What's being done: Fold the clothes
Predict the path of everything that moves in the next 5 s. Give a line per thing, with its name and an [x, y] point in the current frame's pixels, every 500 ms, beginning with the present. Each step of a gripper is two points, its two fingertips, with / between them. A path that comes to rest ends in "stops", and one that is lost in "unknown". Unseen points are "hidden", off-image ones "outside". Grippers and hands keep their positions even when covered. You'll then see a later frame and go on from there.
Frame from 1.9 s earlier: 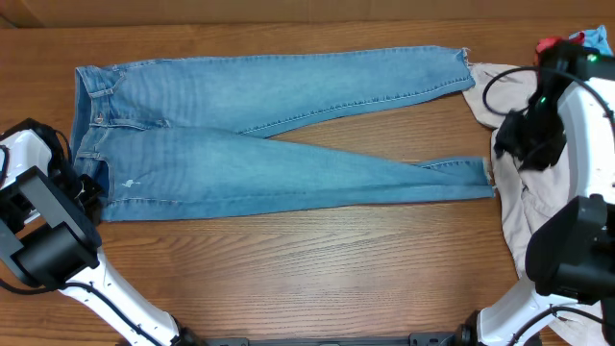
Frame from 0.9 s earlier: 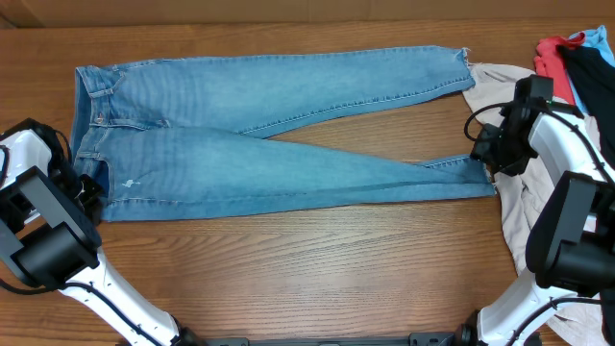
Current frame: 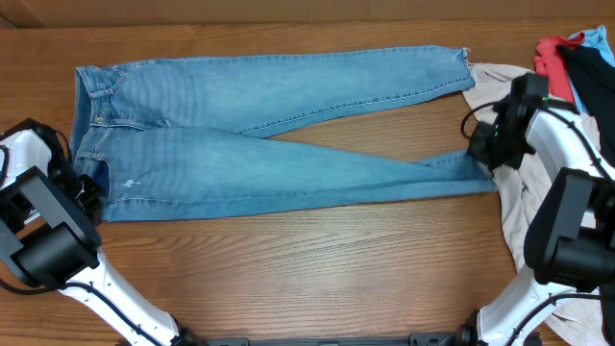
blue denim jeans: [250, 136] [263, 124] [263, 124] [263, 124] [264, 127] [266, 130] [268, 132] [269, 133] [268, 133] [264, 138] [258, 147]
robot's left gripper: [92, 227]/[98, 222] [92, 227]/[99, 222] [91, 227]/[99, 221] [92, 227]/[99, 221] [92, 227]/[99, 221] [92, 227]/[100, 221] [93, 226]/[99, 221] [83, 228]/[103, 209] [74, 199]/[100, 167] [105, 217]/[116, 205] [100, 238]/[101, 238]
robot's right gripper: [475, 157]/[475, 157] [511, 111]/[522, 118] [495, 135]/[514, 147] [464, 153]/[481, 165] [467, 188]/[467, 188] [483, 210]/[495, 218] [436, 136]/[455, 144] [430, 150]/[454, 156] [436, 151]/[460, 158] [436, 154]/[461, 160] [432, 159]/[458, 166]

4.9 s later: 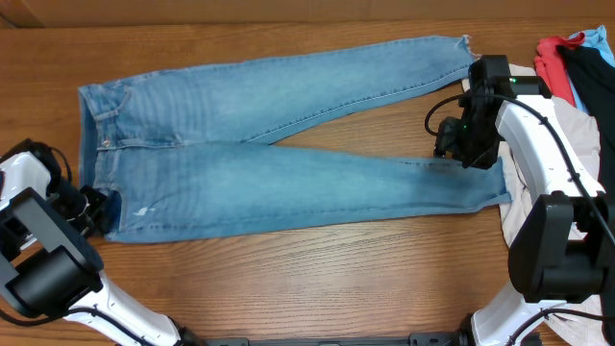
robot's left gripper: [105, 234]/[106, 234] [96, 240]/[97, 238] [96, 239]/[98, 237] [100, 235]/[100, 235] [102, 235]/[103, 234] [99, 232]/[100, 230] [59, 207]/[66, 197] [61, 219]/[77, 192] [100, 205]/[127, 184] [112, 227]/[139, 207] [126, 236]/[146, 216]
robot's right gripper: [435, 156]/[462, 164] [369, 162]/[393, 164] [340, 186]/[363, 190] [419, 192]/[444, 200] [472, 194]/[496, 210] [502, 162]/[528, 181] [501, 170]/[528, 189] [471, 210]/[497, 230] [463, 212]/[486, 233] [463, 226]/[474, 237] [466, 235]/[466, 235]

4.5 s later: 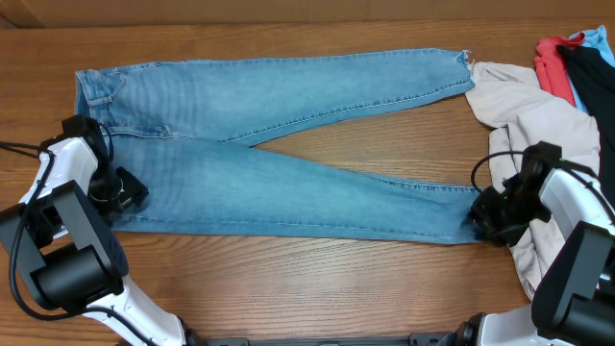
blue denim jeans: [248, 147] [248, 148] [248, 149] [248, 149] [248, 153] [244, 165] [238, 180] [235, 186] stops
robot's left gripper: [112, 227]/[139, 207] [126, 236]/[146, 216] [142, 222]/[143, 222] [144, 223]/[145, 223] [147, 222]/[147, 222] [185, 275]/[185, 274] [141, 278]/[142, 273] [116, 285]/[124, 264] [96, 312]/[100, 274] [87, 305]/[88, 276] [93, 293]/[93, 293]
robot's right gripper: [463, 226]/[474, 237] [466, 235]/[466, 235] [467, 236]/[467, 236] [469, 237]/[469, 237] [469, 237]/[469, 237] [469, 238]/[470, 238] [486, 241]/[487, 241] stops

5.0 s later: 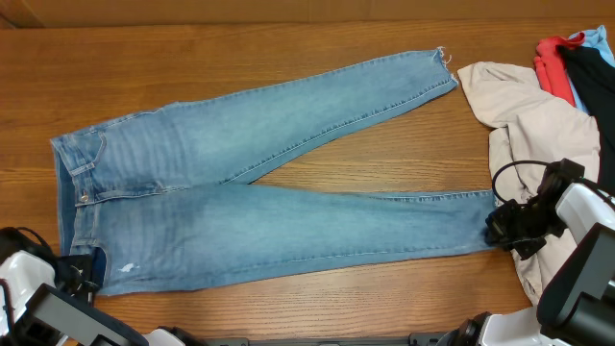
blue denim jeans: [233, 188] [234, 187] [234, 188] [234, 188] [234, 189] [234, 190] [234, 191] [234, 191] [235, 188] [246, 173] [254, 162]
robot's left gripper: [93, 293]/[93, 293] [77, 285]/[77, 284] [72, 282]/[73, 280] [72, 282]/[72, 280] [72, 282]/[72, 280] [71, 282]/[72, 279] [71, 282]/[72, 279] [71, 282]/[72, 279] [73, 282]/[73, 281] [77, 271]/[77, 271] [54, 244]/[54, 243]
robot's right gripper: [488, 241]/[488, 241] [529, 179]/[529, 179] [492, 212]/[503, 226] [477, 235]/[486, 247] [474, 241]/[482, 253] [468, 253]/[478, 269] [482, 242]/[493, 259] [480, 250]/[491, 267] [487, 254]/[488, 254] [534, 173]/[534, 173] [549, 135]/[549, 135]

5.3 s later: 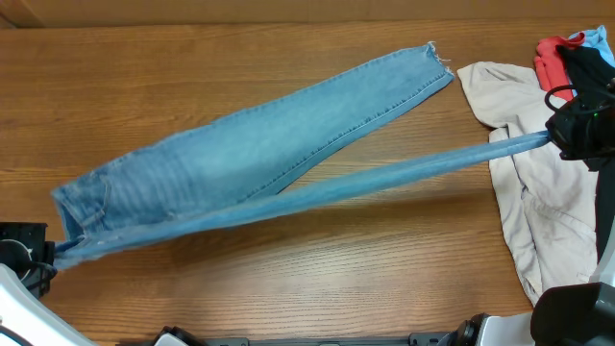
blue denim jeans: [251, 167] [244, 174] [235, 175] [232, 173] [230, 172] [230, 171] [230, 169] [230, 169] [230, 169] [231, 169] [241, 176]
robot's left gripper: [49, 254]/[49, 254] [36, 254]/[36, 254] [43, 221]/[43, 221] [36, 207]/[36, 206] [48, 202]/[48, 202] [55, 198]/[56, 198] [34, 224]/[48, 184] [45, 240]/[62, 200] [69, 239]/[89, 202] [81, 241]/[102, 205] [79, 237]/[100, 203]
robot's right gripper: [553, 136]/[553, 136] [527, 124]/[527, 124] [489, 97]/[489, 97] [465, 70]/[465, 70] [459, 77]/[459, 77] [456, 73]/[456, 73] [443, 52]/[475, 64] [443, 66]/[475, 77] [427, 79]/[457, 85] [421, 83]/[448, 87] [446, 121]/[446, 121]

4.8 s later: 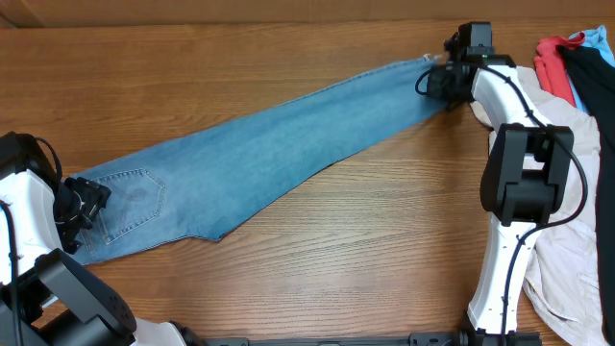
blue denim jeans: [232, 169] [256, 186] [263, 189] [259, 180] [256, 177] [257, 177] [243, 180] [224, 182] [218, 182] stops
robot's left gripper: [82, 242]/[103, 207] [76, 235]/[98, 202] [105, 237]/[115, 222] [98, 205]/[98, 205] [95, 203]/[95, 203] [95, 209]/[105, 196] [93, 225]/[116, 195] [97, 226]/[120, 195] stops
robot's right gripper: [437, 95]/[437, 95] [475, 154]/[475, 154] [506, 166]/[506, 166] [491, 164]/[491, 164] [478, 159]/[478, 159] [481, 122]/[481, 122] [438, 124]/[438, 124] [307, 141]/[307, 141] [254, 176]/[255, 176] [241, 169]/[241, 169] [228, 177]/[255, 168]

